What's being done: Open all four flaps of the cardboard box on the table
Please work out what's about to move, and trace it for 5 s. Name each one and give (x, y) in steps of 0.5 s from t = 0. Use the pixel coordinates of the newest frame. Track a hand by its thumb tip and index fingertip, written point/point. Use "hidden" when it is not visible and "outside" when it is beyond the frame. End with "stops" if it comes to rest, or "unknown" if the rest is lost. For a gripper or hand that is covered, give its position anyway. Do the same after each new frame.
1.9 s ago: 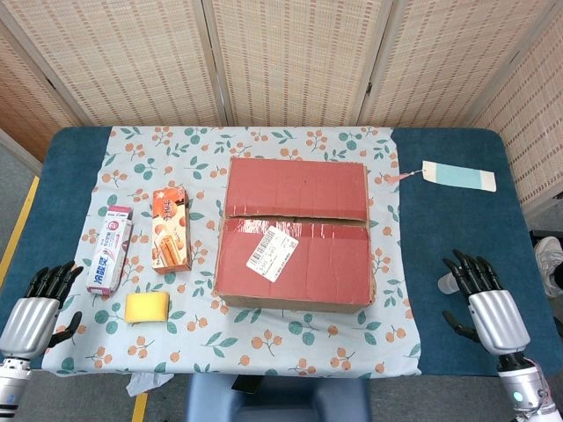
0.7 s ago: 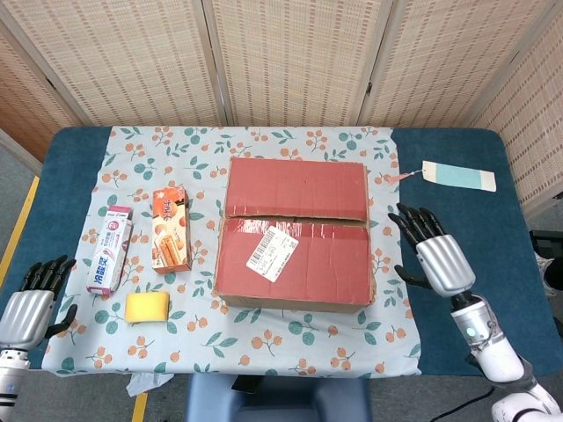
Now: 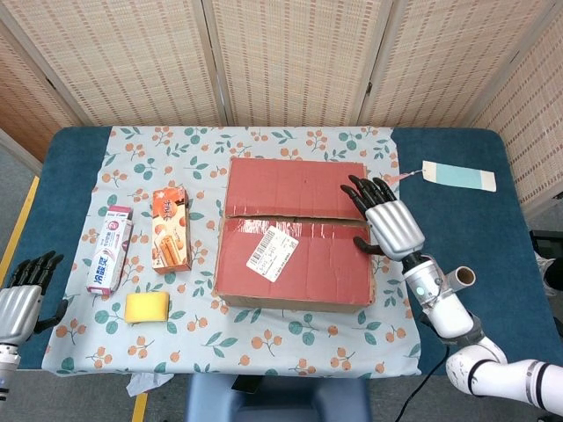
red and brown cardboard box: (295, 234) (295, 234) (294, 232) (293, 230) (292, 225) (292, 220) (292, 225) stops
left robot hand: (66, 301)/(62, 255) (58, 303)/(55, 253) (59, 300)/(53, 253) (55, 297)/(49, 252) (48, 295)/(42, 250) (45, 294)/(38, 250) (47, 295)/(41, 250) (52, 293)/(45, 251) stops
right robot hand: (355, 238)/(341, 186) (341, 222)/(324, 179) (334, 205)/(316, 150) (321, 175)/(310, 116) (324, 137)/(322, 80) (322, 136)/(323, 81) (334, 175)/(331, 120) (346, 214)/(339, 163) (350, 225)/(342, 190) (346, 228)/(341, 209) (343, 234)/(337, 212)

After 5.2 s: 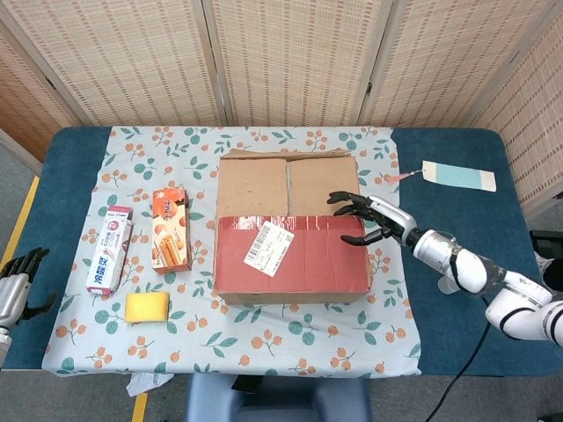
red and brown cardboard box: (292, 229) (291, 229) (289, 231) (287, 240) (285, 251) stops
left robot hand: (55, 293)/(48, 251) (58, 292)/(53, 249) (62, 292)/(58, 250) (64, 293)/(61, 251) (66, 293)/(64, 251) (68, 294)/(67, 255) (62, 293)/(67, 273) (59, 287)/(65, 270) (53, 288)/(60, 269) (47, 289)/(54, 267) (47, 289)/(53, 265)
right robot hand: (341, 237)/(334, 214) (347, 257)/(340, 222) (353, 302)/(335, 252) (361, 346)/(334, 283) (368, 379)/(340, 308) (365, 346)/(341, 306) (341, 276)/(341, 261) (302, 263)/(317, 246) (281, 262)/(295, 246) (272, 264)/(286, 248) (276, 263)/(288, 247)

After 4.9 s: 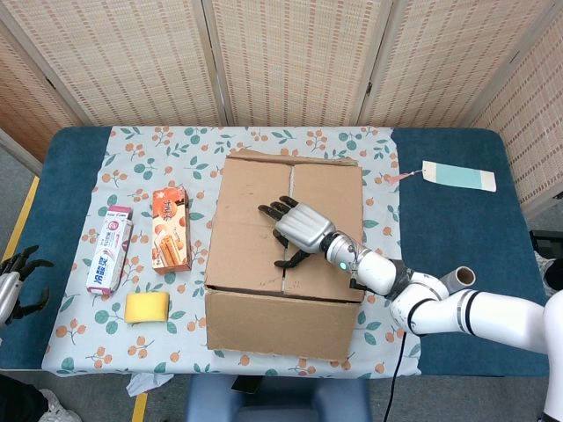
red and brown cardboard box: (286, 249) (286, 249) (287, 249) (290, 250) (297, 252) stops
left robot hand: (47, 288)/(53, 266) (48, 289)/(54, 264) (50, 288)/(55, 264) (59, 290)/(66, 263) (68, 290)/(76, 263) (71, 287)/(78, 258) (103, 276)/(116, 246) (168, 264)/(184, 238) (213, 258)/(230, 236) (239, 252)/(266, 230) (260, 245)/(283, 233)
right robot hand: (274, 263)/(288, 247) (282, 263)/(288, 246) (293, 262)/(300, 241) (354, 268)/(354, 254) (420, 295)/(415, 268) (436, 302)/(439, 270) (459, 298)/(466, 263) (502, 301)/(513, 265) (544, 313)/(558, 273) (552, 316)/(561, 277) outside

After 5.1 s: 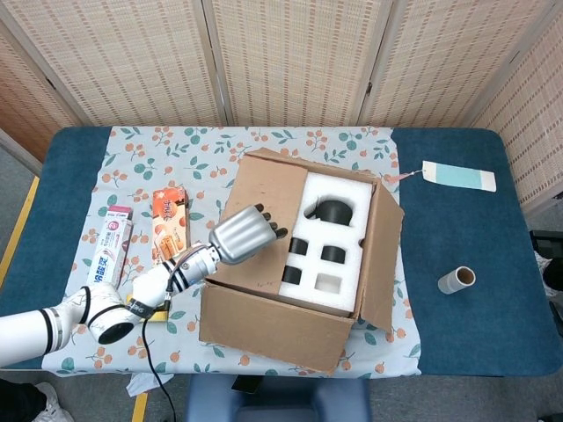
left robot hand: (264, 244)/(286, 233) (292, 244)/(309, 236) (304, 251)/(314, 239) (299, 251)/(308, 241) (295, 250)/(304, 239) (292, 248)/(301, 236) (284, 240)/(295, 227) (266, 221)/(276, 206) (243, 208)/(252, 192) (223, 188)/(233, 168) (197, 178)/(206, 157)

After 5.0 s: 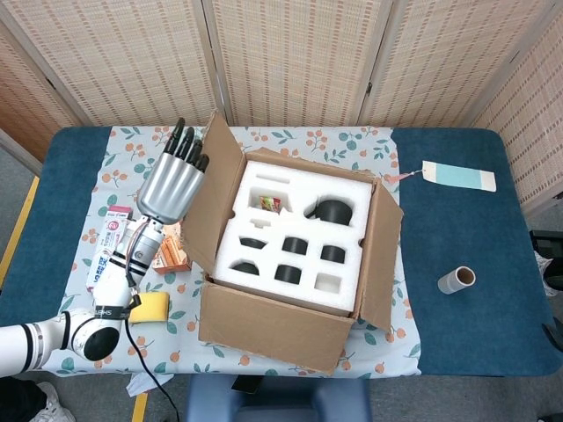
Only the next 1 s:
left robot hand: (197, 178)/(206, 157) (159, 172)/(169, 143) (121, 228)/(127, 185)
right robot hand: (543, 324)/(561, 281) (539, 320)/(561, 274) (525, 297)/(554, 247)

